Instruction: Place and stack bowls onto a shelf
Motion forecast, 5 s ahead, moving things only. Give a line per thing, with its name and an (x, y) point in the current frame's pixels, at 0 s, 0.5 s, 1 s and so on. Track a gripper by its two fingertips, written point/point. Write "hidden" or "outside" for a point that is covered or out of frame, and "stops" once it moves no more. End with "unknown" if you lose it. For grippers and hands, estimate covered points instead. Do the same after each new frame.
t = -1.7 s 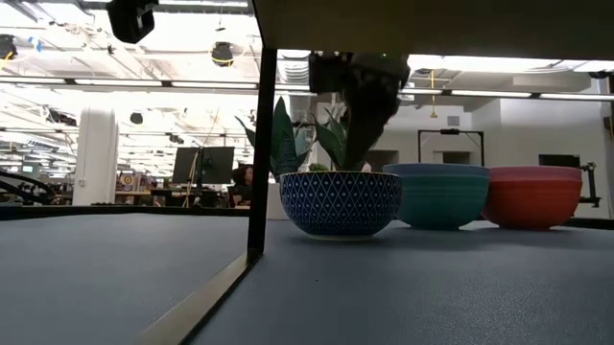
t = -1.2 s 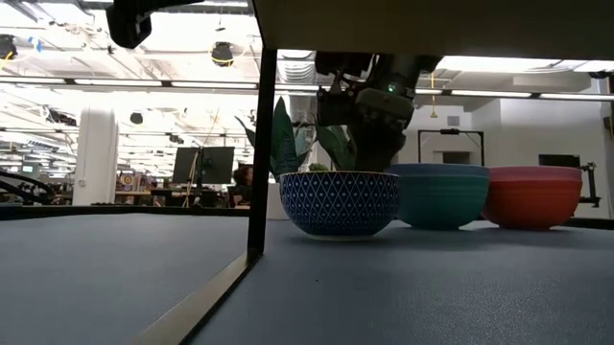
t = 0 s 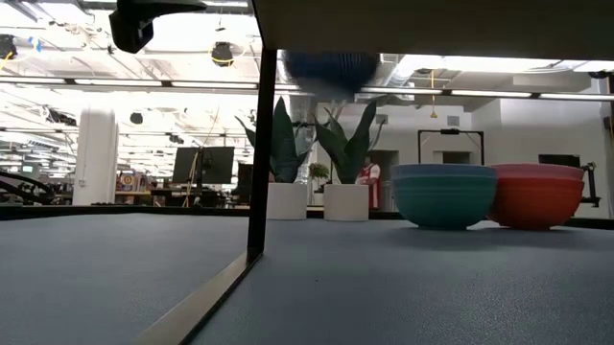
left gripper: (206, 8)/(201, 5) (205, 5)/(201, 2) (202, 11)/(198, 8) (200, 15)/(196, 12) (200, 18)/(196, 14) (200, 18)/(196, 14) (201, 14)/(196, 11) outside outside outside outside

